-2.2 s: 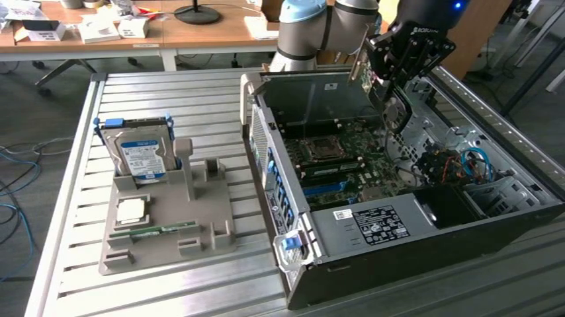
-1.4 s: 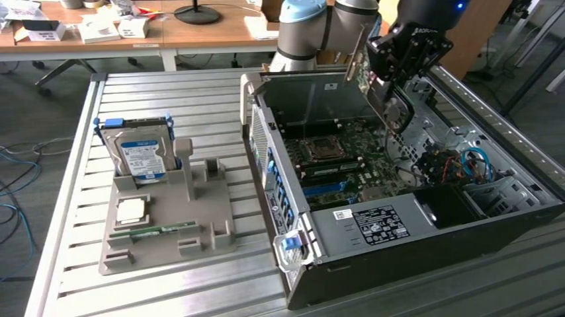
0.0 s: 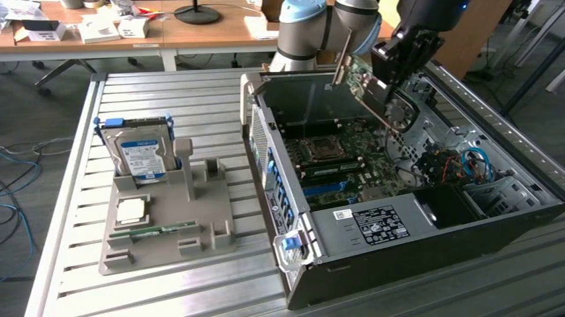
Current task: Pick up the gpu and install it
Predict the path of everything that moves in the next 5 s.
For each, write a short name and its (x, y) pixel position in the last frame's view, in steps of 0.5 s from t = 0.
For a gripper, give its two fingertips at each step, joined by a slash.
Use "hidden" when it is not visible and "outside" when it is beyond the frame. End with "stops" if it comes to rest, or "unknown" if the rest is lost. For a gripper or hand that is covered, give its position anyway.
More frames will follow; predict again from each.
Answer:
graphics card: (378, 94) (376, 94) (375, 95) (374, 96) (373, 97) (371, 98) (370, 99) (369, 101) (368, 102) stops
gripper: (388, 95)/(381, 98) (387, 96)/(381, 99) (386, 96)/(381, 100) (385, 97)/(380, 102) (384, 98)/(380, 103) (383, 99)/(380, 104) (382, 100)/(380, 105) (381, 101)/(380, 107) stops

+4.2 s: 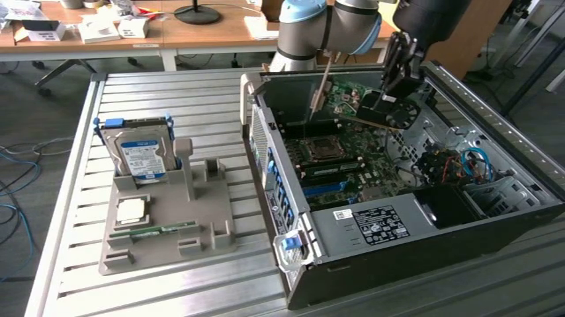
graphics card: (367, 103) (367, 105) (366, 106) (366, 107) (366, 109) (366, 110) (366, 111) (367, 112) stops

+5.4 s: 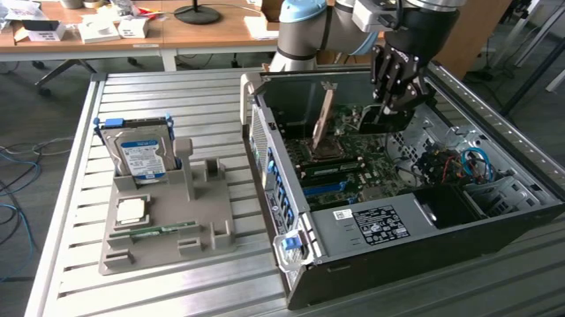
graphics card: (364, 117) (363, 120) (361, 122) (360, 124) (359, 127) (357, 131) (356, 134) (354, 138) (353, 141) (352, 143) (350, 145)
gripper: (377, 114)/(381, 120) (375, 117)/(379, 124) (375, 117)/(379, 124) (373, 121)/(377, 128) (371, 125)/(375, 132) (369, 129)/(373, 136) (368, 133)/(372, 140) (366, 136)/(370, 143) (365, 139)/(368, 146) stops

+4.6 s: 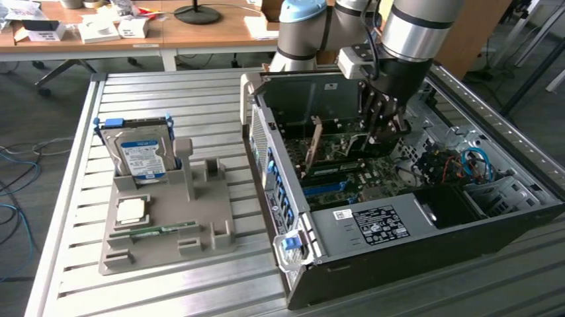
graphics card: (351, 144) (350, 146) (349, 148) (349, 150) (346, 151) (344, 152) (341, 154) (338, 156) (336, 157) stops
gripper: (364, 141)/(367, 148) (363, 143)/(367, 149) (362, 145)/(366, 152) (361, 146)/(365, 153) (359, 148)/(363, 154) (356, 149)/(360, 156) (354, 151)/(358, 157) (352, 154)/(356, 160) (351, 156)/(355, 162) stops

